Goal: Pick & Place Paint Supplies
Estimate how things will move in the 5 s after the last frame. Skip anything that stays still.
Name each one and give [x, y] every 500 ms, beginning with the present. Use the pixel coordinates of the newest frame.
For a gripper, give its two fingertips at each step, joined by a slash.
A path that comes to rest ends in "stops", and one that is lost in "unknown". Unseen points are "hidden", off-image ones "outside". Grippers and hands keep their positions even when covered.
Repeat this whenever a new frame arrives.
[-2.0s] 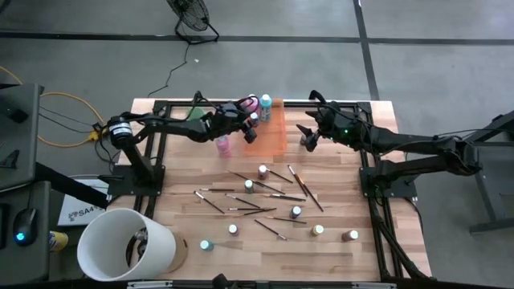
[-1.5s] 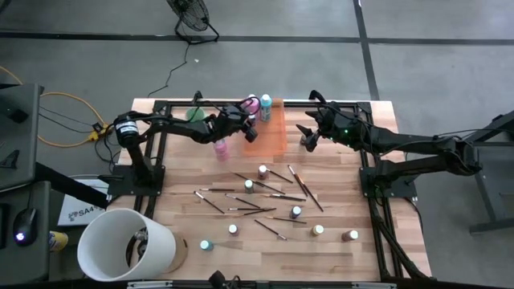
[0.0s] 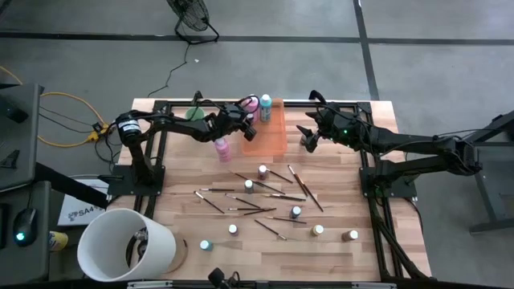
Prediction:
small brown paint bottle: [305, 137] [305, 137] [305, 137] [305, 137] [305, 137] [305, 137] [305, 137] [305, 137] [305, 136] [298, 129] [280, 117]
robot's left gripper: [249, 114]/[252, 118] [248, 114]/[254, 119] [248, 111]/[254, 118] [247, 103]/[256, 112] [250, 105]/[258, 116] stops
robot's right gripper: [297, 125]/[305, 114] [297, 125]/[305, 114] [297, 126]/[305, 115] [303, 126]/[313, 116] [305, 143]/[313, 134] [307, 141]/[316, 133] [302, 139]/[311, 132] [299, 136]/[307, 130] [301, 134]/[306, 131] [296, 125]/[300, 122] [279, 113]/[282, 108]

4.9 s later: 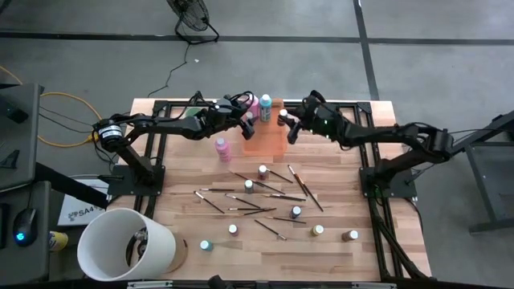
small brown paint bottle: [282, 117] [275, 114] stops
robot's left gripper: [251, 106]/[258, 117] [253, 109]/[260, 120] [253, 109]/[260, 120] [253, 109]/[260, 120] [253, 109]/[260, 120] [253, 109]/[260, 120] [253, 110]/[260, 120] [252, 110]/[259, 121] [253, 117]/[258, 128] [255, 149]/[254, 160] [261, 155]/[259, 170]
robot's right gripper: [279, 114]/[282, 110] [276, 110]/[279, 106] [271, 103]/[275, 99] [273, 102]/[277, 99] [273, 105]/[277, 102] [273, 104]/[278, 101] [274, 101]/[278, 97] [288, 118]/[293, 109] [307, 151]/[310, 140] [306, 164]/[308, 152] [307, 170]/[308, 158]

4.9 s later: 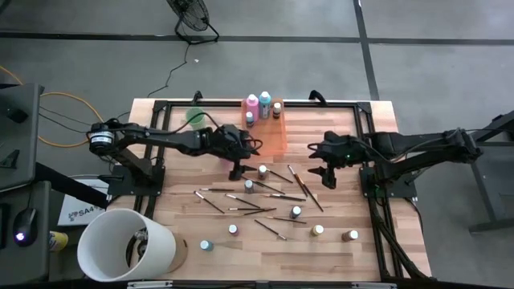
robot's left gripper: [260, 155]/[257, 169] [263, 161]/[260, 174] [262, 165]/[259, 177] [267, 164]/[263, 176] [266, 167]/[264, 174] [272, 154]/[272, 160] [266, 121]/[270, 125] [261, 115]/[266, 119] [259, 114]/[263, 117] stops

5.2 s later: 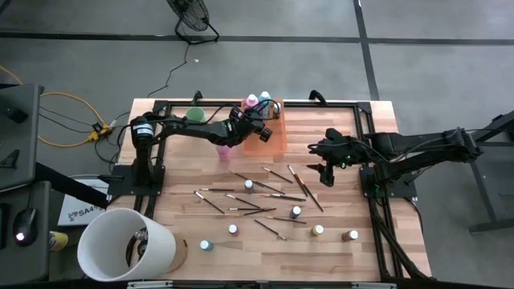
small black paint bottle: [295, 213] [295, 213] [295, 213] [295, 213] [295, 213] [295, 213] [295, 213] [295, 213] [295, 213] [290, 193] [281, 145]
robot's left gripper: [256, 115]/[262, 118] [257, 110]/[266, 117] [259, 102]/[269, 113] [260, 109]/[268, 121] [255, 114]/[263, 126] [253, 114]/[261, 126] [247, 116]/[254, 129] [240, 126]/[246, 138] [241, 133]/[247, 146] [239, 130]/[245, 143] [236, 126]/[243, 139]
robot's right gripper: [306, 165]/[309, 153] [307, 166]/[309, 153] [313, 169]/[315, 157] [316, 194]/[315, 181] [305, 212]/[302, 199] [298, 216]/[295, 203] [296, 218]/[293, 208] [294, 219]/[292, 208] [293, 216]/[292, 210] [287, 195]/[287, 188] [277, 139]/[279, 134]

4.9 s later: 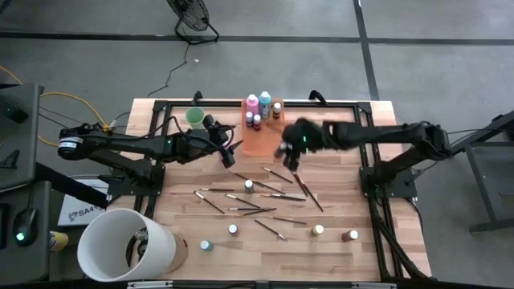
small black paint bottle: [281, 150] [278, 123] [278, 114] stops
robot's right gripper: [278, 149]/[280, 144] [275, 127]/[277, 122] [273, 118]/[276, 114] [275, 117]/[278, 113] [274, 113]/[277, 109] [274, 114]/[277, 110] [274, 114]/[277, 110] [275, 113]/[278, 108] [275, 113]/[279, 108] [274, 111]/[279, 105] [282, 109]/[288, 101]

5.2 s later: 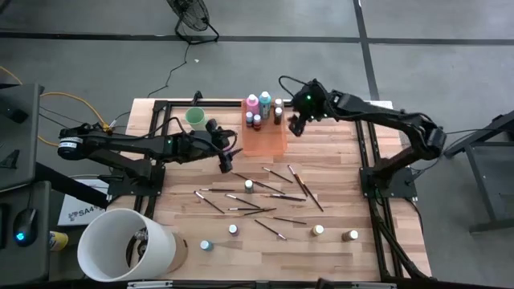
small gray-green paint bottle: [249, 187] [249, 187] [249, 187] [249, 187] [250, 186] [253, 181] [260, 160] [265, 130] [266, 123] stops
robot's left gripper: [237, 135]/[242, 149] [250, 164]/[248, 178] [250, 177]/[246, 190] [252, 178]/[248, 191] [252, 179]/[249, 188] [253, 180]/[252, 186] [267, 153]/[267, 160] [264, 123]/[267, 129] [266, 117]/[270, 122] stops
robot's right gripper: [287, 120]/[292, 112] [297, 143]/[301, 134] [303, 154]/[307, 144] [301, 157]/[305, 147] stops

